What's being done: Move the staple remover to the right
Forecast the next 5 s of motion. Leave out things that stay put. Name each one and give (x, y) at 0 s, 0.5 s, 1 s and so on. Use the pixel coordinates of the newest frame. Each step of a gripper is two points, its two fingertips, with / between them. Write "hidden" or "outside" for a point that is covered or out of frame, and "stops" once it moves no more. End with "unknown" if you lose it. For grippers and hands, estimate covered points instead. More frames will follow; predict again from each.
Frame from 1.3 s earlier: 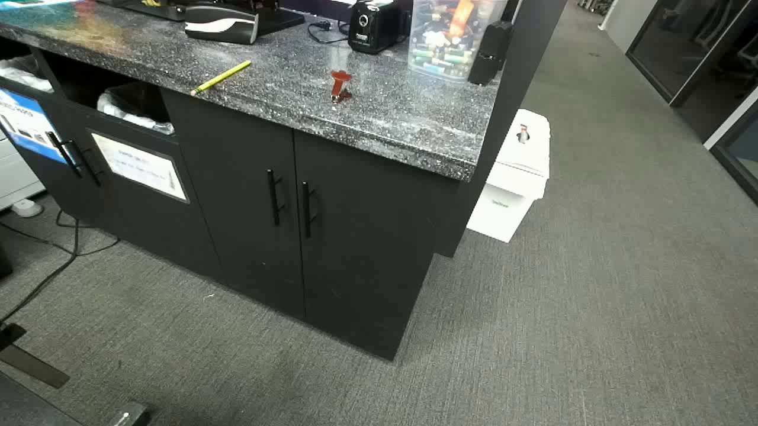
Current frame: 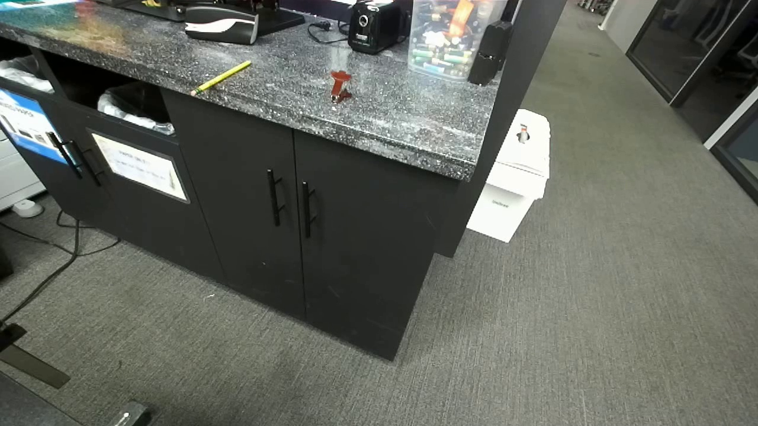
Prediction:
red staple remover: (341, 86) (341, 86) (341, 86) (341, 86) (341, 86) (341, 86) (341, 86) (343, 84) (353, 57) (380, 31) (400, 33)
gripper: outside outside outside outside (359, 63)/(327, 45) (353, 103)/(324, 85) (346, 113)/(326, 99) (333, 98)/(328, 95) (345, 72)/(340, 69) (377, 43)/(372, 39) (392, 41)/(388, 37)

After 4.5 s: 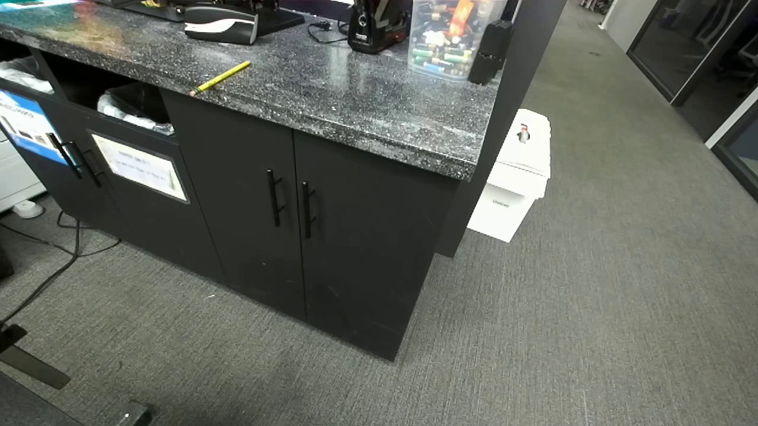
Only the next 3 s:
red staple remover: (381, 30) (401, 33) (418, 56) (434, 88) (435, 106) (432, 119) (429, 133)
gripper: (379, 41)/(375, 38) (392, 42)/(388, 38) (402, 61)/(401, 56) (416, 96)/(416, 91) (411, 129)/(412, 125) (406, 147)/(409, 133) (395, 145)/(399, 116)

